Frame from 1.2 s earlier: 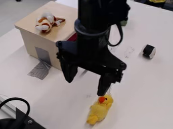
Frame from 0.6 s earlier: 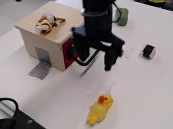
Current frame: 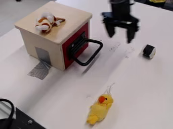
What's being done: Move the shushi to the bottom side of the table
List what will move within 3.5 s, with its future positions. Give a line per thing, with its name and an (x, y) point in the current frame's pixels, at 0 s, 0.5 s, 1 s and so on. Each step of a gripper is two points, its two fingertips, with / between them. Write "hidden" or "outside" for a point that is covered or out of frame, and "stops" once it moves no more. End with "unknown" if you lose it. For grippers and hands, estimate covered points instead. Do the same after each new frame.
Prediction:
black and white sushi roll: (149, 52) (149, 52) (149, 52) (149, 52) (142, 49) (123, 55) (91, 80) (67, 97)
black robot gripper: (111, 37)/(129, 43) (137, 40)/(156, 46) (142, 47)/(159, 53) (144, 49)/(157, 54) (138, 47)/(149, 52) (119, 52)/(131, 58) (87, 74)/(100, 81) (64, 90)/(77, 98)

